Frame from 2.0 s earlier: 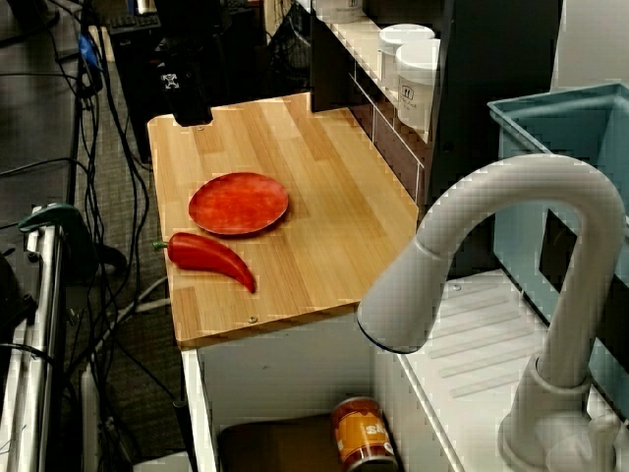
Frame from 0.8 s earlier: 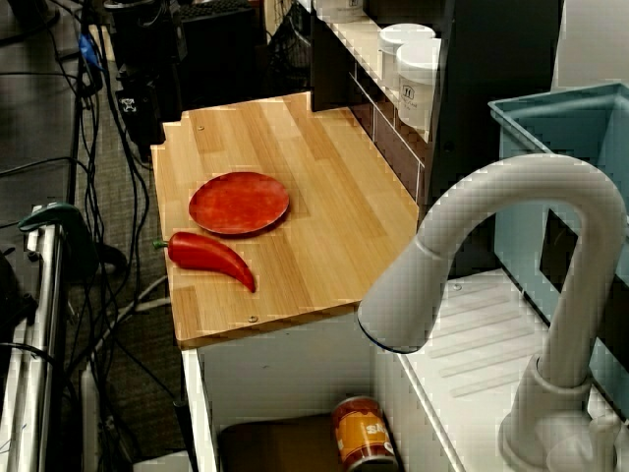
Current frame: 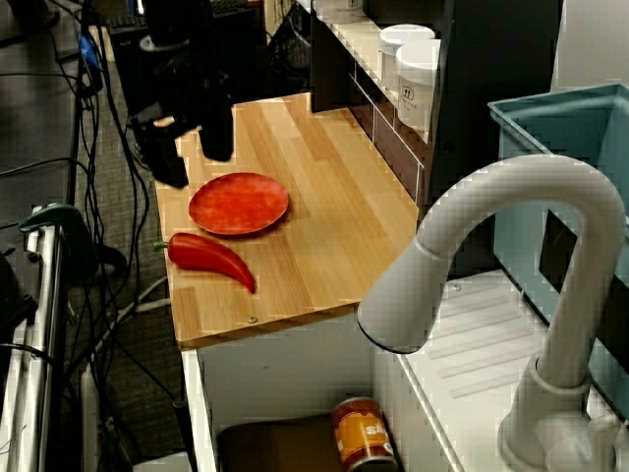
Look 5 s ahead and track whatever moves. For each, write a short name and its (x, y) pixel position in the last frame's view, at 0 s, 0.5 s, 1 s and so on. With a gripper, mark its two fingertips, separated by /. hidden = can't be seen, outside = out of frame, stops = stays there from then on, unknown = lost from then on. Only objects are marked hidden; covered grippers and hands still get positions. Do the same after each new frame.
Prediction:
red chili pepper: (208, 258) (208, 258) (208, 258) (208, 258) (211, 255) (216, 214) (228, 150) (232, 91) (234, 110) (235, 148) (236, 186)
black robot gripper: (177, 185)/(220, 158) (175, 234)/(210, 198) (187, 228)/(212, 193) (191, 261)/(215, 223) (203, 274)/(225, 237) (208, 230)/(225, 203) (220, 165)/(236, 142) (224, 107)/(237, 87) (223, 115)/(236, 93) (220, 138)/(234, 114) (217, 162)/(232, 136)

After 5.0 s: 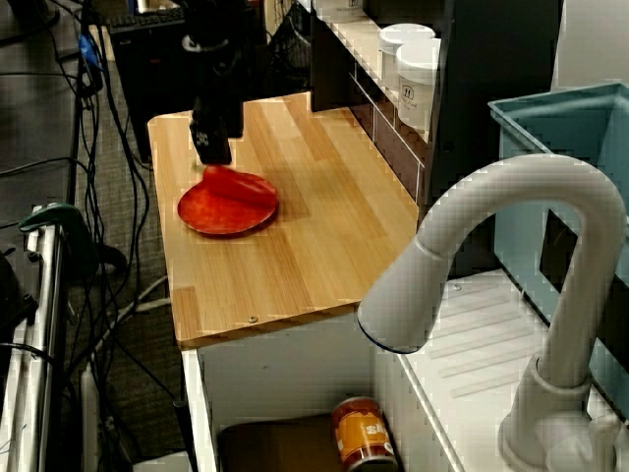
red chili pepper: (236, 186) (232, 191) (229, 195) (229, 195) (229, 195) (229, 195) (229, 195) (229, 195) (228, 194) (227, 192) (230, 158)
black robot gripper: (217, 162)/(232, 136) (222, 81)/(236, 60) (218, 65)/(235, 44) (191, 122)/(221, 100) (180, 166)/(218, 136) (180, 172)/(220, 142) (189, 177)/(223, 147) (213, 203)/(240, 173) (219, 203)/(240, 179) (220, 199)/(239, 180) (224, 165)/(240, 147)

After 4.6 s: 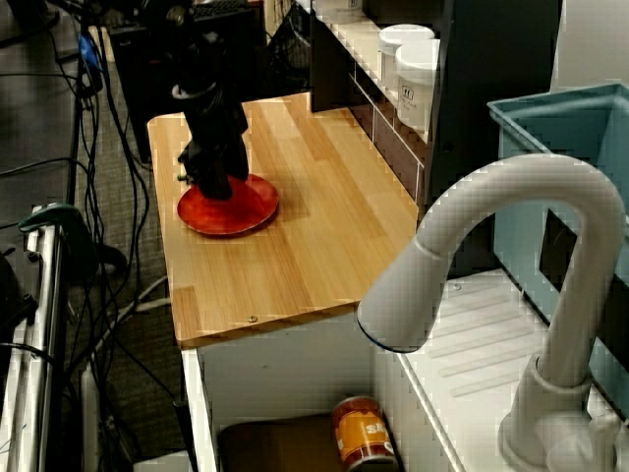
red chili pepper: (227, 191) (231, 149) (235, 108) (248, 108) (246, 127) (246, 139) (248, 146) (248, 146) (248, 146) (250, 149) (253, 153)
black robot gripper: (220, 198)/(239, 179) (225, 157)/(241, 139) (229, 116)/(243, 98) (243, 116)/(255, 97) (245, 134)/(253, 112) (239, 131)/(246, 107) (228, 111)/(236, 87) (233, 116)/(238, 91) (243, 133)/(244, 107) (246, 134)/(247, 107) (251, 127)/(252, 100)

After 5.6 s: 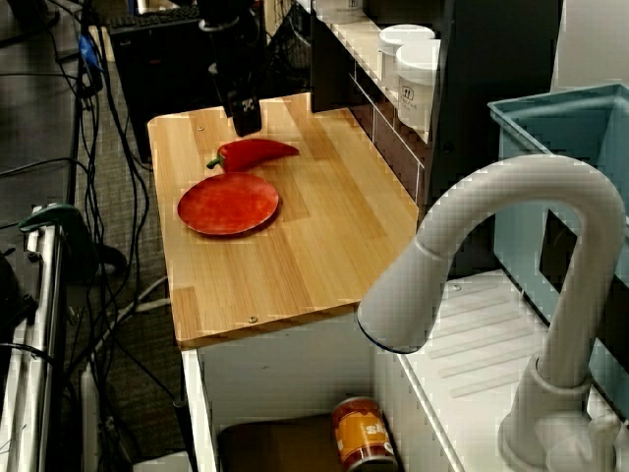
red chili pepper: (253, 153) (247, 151) (243, 149) (237, 135) (232, 117) (229, 138) (216, 175) (220, 190) (224, 205) stops
black robot gripper: (250, 134)/(249, 107) (243, 152)/(238, 128) (237, 152)/(233, 131) (229, 136)/(228, 118) (221, 116)/(227, 99) (213, 135)/(236, 121) (200, 172)/(230, 160) (201, 178)/(236, 165) (201, 185)/(242, 170) (193, 146)/(235, 131) (177, 137)/(216, 114)

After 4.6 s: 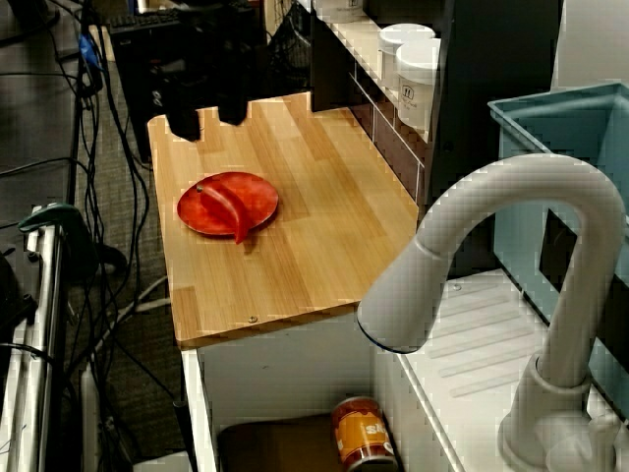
red chili pepper: (224, 209) (224, 209) (224, 209) (224, 209) (224, 209) (225, 209) (227, 208) (226, 203) (233, 146) (256, 105) (255, 109)
black robot gripper: (190, 139)/(233, 123) (177, 136)/(216, 114) (180, 135)/(216, 112) (195, 169)/(236, 148) (204, 193)/(246, 171) (207, 203)/(248, 181) (210, 213)/(250, 191) (210, 216)/(242, 198) (217, 158)/(247, 142) (241, 117)/(265, 99) (241, 120)/(261, 101)

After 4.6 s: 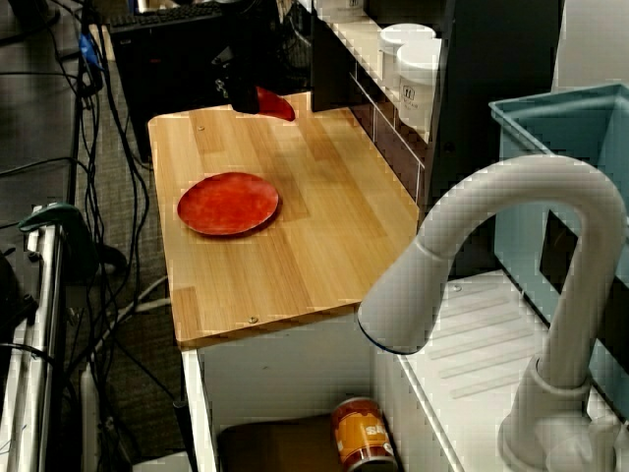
red chili pepper: (262, 101) (253, 111) (243, 120) (235, 139) (232, 146) (232, 146) (232, 146) (232, 146) (232, 146) (234, 140) (239, 125)
black robot gripper: (248, 112)/(269, 94) (239, 122)/(259, 103) (230, 131)/(248, 112) (223, 139)/(242, 116) (217, 131)/(237, 108) (213, 120)/(232, 101) (211, 134)/(228, 113) (210, 144)/(225, 121) (205, 151)/(222, 129) (210, 148)/(224, 128) (216, 132)/(229, 112)

